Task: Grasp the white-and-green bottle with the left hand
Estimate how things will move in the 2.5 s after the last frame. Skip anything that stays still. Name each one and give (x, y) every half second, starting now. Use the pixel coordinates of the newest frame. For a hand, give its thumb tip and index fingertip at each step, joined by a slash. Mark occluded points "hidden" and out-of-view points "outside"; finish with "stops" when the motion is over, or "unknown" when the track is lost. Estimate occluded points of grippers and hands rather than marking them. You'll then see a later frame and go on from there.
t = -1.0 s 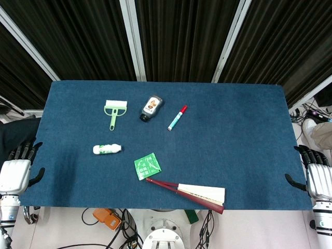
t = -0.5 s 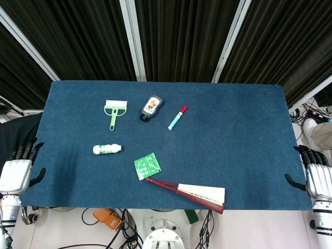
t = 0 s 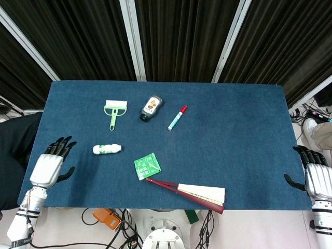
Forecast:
white-and-green bottle: (107, 149) (107, 149) (107, 149) (107, 149) (106, 148) (99, 137)
left hand: (74, 168)/(76, 142) (102, 165)/(108, 140) (107, 159)/(114, 135) (104, 156)/(110, 138) (103, 154)/(106, 141) (96, 143)/(98, 132)

